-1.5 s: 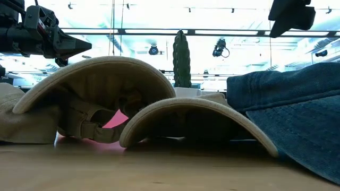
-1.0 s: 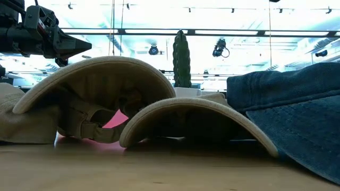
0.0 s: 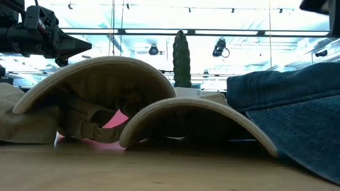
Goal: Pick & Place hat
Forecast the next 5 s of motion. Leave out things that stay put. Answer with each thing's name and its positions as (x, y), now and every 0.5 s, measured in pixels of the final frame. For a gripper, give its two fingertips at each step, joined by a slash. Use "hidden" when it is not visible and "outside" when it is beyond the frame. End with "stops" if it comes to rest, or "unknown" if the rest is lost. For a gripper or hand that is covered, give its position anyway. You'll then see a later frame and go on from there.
blue denim cap: (295, 110) (295, 110) (296, 110) (296, 110) (298, 111) (296, 92) (289, 70) (267, 65) (260, 69) (258, 75) (257, 86)
beige baseball cap: (197, 121) (197, 121) (197, 121) (197, 121) (197, 121) (201, 121) (203, 121) stops
robot's right gripper: outside outside outside/(338, 74) outside outside outside (288, 52)/(288, 52) (259, 56)/(259, 56) (252, 62)/(252, 62) (247, 63)/(247, 63) (249, 81)/(249, 81)

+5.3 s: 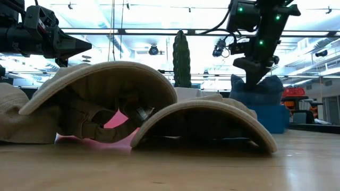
blue denim cap: (257, 93) (249, 94) (250, 96) (252, 101) stops
robot's right gripper: (247, 90)/(247, 90) (240, 90)/(240, 90) (239, 91)/(240, 91) (239, 92)/(241, 91) (224, 76)/(230, 76) (198, 53)/(206, 59) (185, 24)/(191, 34) outside/(189, 8) outside outside outside

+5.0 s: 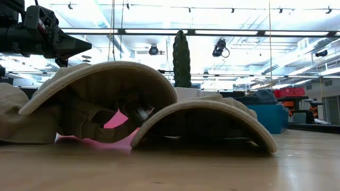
beige baseball cap: (203, 121) (203, 121) (203, 121) (203, 121) (203, 121) (203, 121) (198, 121) (194, 121) (194, 121) (194, 121) (198, 112)
robot's right gripper: outside outside outside outside (252, 7)/(232, 33) (246, 78)/(226, 75) (234, 129)/(210, 105) (201, 96)/(192, 66) (192, 114)/(184, 84) (204, 127)/(198, 101) (218, 104)/(218, 103)

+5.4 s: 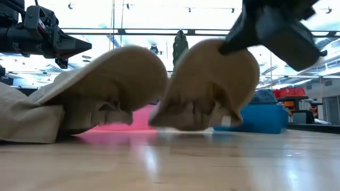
beige baseball cap: (207, 88) (185, 55) (163, 30) (158, 25) (159, 21) (169, 24) (167, 25) (159, 21) (158, 19) (149, 19) (132, 28)
beige baseball cap: (101, 91) (102, 110) stops
robot's left gripper: (91, 46)/(91, 46) (91, 46)/(91, 45) (82, 34)/(82, 33) outside outside outside outside outside outside outside outside
robot's right gripper: (223, 53)/(223, 53) (204, 8)/(204, 8) outside outside outside outside outside outside outside outside outside

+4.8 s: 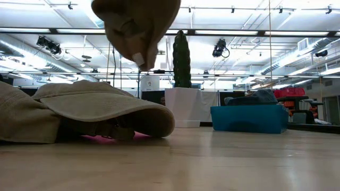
beige baseball cap: (137, 21) (124, 49) (115, 75) (115, 86) (121, 91) (121, 97) hidden hidden hidden hidden hidden
robot's left gripper: outside (131, 24)/(131, 24) (117, 57)/(117, 57) (122, 66)/(122, 67) (126, 73)/(127, 76) (122, 81)/(122, 84) (118, 89)/(117, 99) (112, 84)/(109, 91) (111, 75)/(111, 79) (113, 26)/(111, 21) (101, 2)/outside

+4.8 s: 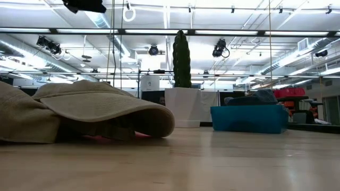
robot's left gripper: (106, 9)/(102, 3) outside outside outside outside outside outside outside outside outside outside
robot's right gripper: outside outside outside outside outside outside (262, 43)/(262, 43) (259, 71)/(258, 71) stops

